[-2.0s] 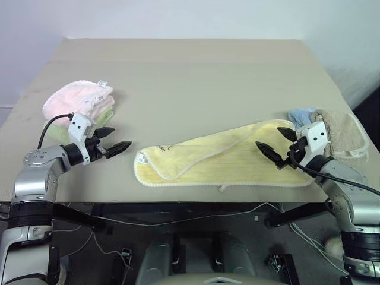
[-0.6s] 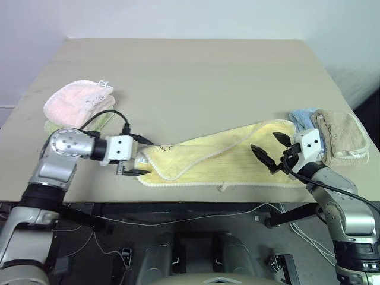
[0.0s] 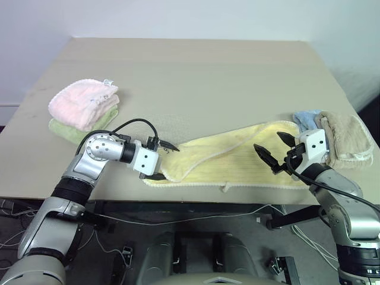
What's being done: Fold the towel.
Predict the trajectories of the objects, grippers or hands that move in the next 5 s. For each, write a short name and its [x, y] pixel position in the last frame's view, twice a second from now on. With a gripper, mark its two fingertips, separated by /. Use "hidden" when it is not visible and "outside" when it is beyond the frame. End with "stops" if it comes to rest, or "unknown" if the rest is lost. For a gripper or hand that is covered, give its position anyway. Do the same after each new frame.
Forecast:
yellow towel: [232, 157] [234, 157] [228, 158] [226, 158] [225, 158] [213, 137] [202, 73] [194, 123] [189, 144] [185, 141] [183, 139]
left gripper: [180, 151]/[168, 178] [181, 162]/[173, 177] [165, 146]/[163, 152] [160, 144]/[160, 148] [159, 146]/[158, 150] [142, 101]/[145, 103] [115, 44]/[118, 46] [113, 114]/[116, 115] [113, 141]/[115, 142] [112, 137]/[114, 138] [108, 138]/[114, 140]
right gripper: [254, 144]/[277, 132] [252, 141]/[275, 128] [270, 141]/[294, 128] [275, 133]/[292, 116] [273, 132]/[278, 124] [280, 109]/[282, 105] [297, 48]/[299, 43] [288, 122]/[289, 117] [276, 138]/[278, 133] [254, 118]/[255, 113] [245, 114]/[250, 105]

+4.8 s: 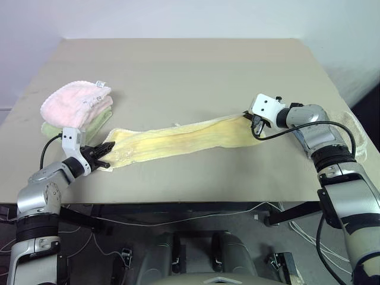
yellow towel: [183, 140] [183, 139] [183, 138] [183, 138] [181, 137] [185, 136] [199, 134] [207, 134] [198, 136] [191, 137] [190, 138]
left gripper: [113, 141]/[115, 142] [99, 134]/[113, 135] [108, 133]/[125, 141] [127, 140]/[140, 156] [134, 146]/[146, 164] [136, 149]/[147, 166] [139, 150]/[151, 167] [141, 149]/[153, 167] [144, 149]/[155, 166] [143, 150]/[155, 163] [139, 152]/[151, 159]
right gripper: [243, 116]/[244, 112] [247, 112]/[260, 95] [249, 129]/[255, 117] [253, 138]/[250, 131] [253, 134]/[251, 129] [257, 131]/[255, 127] [275, 125]/[273, 121] [283, 119]/[281, 116] [239, 125]/[240, 122] [212, 127]/[215, 124] [213, 122]/[217, 119]

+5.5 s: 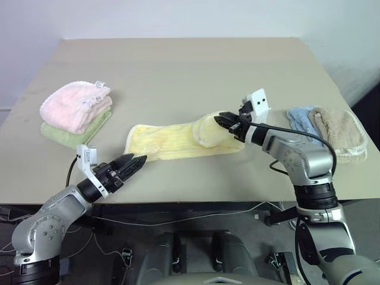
yellow towel: [189, 138] [189, 138] [193, 139] [198, 139] [194, 139] [179, 134] [190, 130] [197, 132] [199, 134] stops
left gripper: [134, 154]/[147, 156] [135, 162]/[142, 159] [140, 153]/[142, 148] [140, 154]/[147, 134] [139, 144]/[141, 140] [121, 130]/[122, 127] [166, 102]/[168, 99] [204, 120]/[206, 119] [216, 127]/[226, 128] [188, 116]/[202, 118] [183, 121]/[191, 124]
right gripper: [214, 117]/[219, 113] [204, 131]/[209, 126] [206, 124]/[210, 119] [211, 122]/[216, 117] [213, 122]/[218, 117] [213, 121]/[217, 116] [218, 118]/[222, 113] [230, 115]/[235, 111] [237, 113]/[243, 109] [226, 110]/[230, 107] [212, 123]/[214, 121]

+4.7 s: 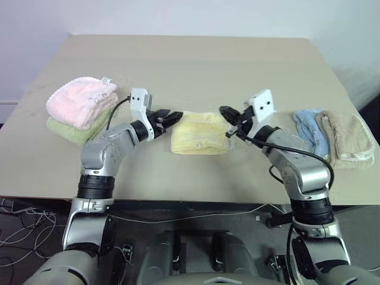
yellow towel: [199, 134] [201, 135] [199, 135] [198, 135] [194, 134] [205, 133] [270, 126] [334, 118] [349, 119] [348, 121] [347, 123]
left gripper: [170, 110]/[183, 112] [191, 129]/[195, 132] [163, 114]/[168, 116] [149, 125]/[154, 128] [156, 129]/[161, 133] [159, 130]/[164, 134] [170, 133]/[174, 137] [180, 135]/[185, 139] [181, 135]/[186, 139] [179, 133]/[183, 137] [176, 132]/[181, 136]
right gripper: [219, 109]/[221, 106] [207, 132]/[209, 131] [220, 123]/[225, 121] [218, 135]/[216, 130] [205, 138]/[202, 133] [212, 136]/[210, 133] [276, 133]/[275, 128] [340, 129]/[341, 123] [348, 122]/[357, 117] [340, 106]/[363, 103] [332, 91]/[369, 90]

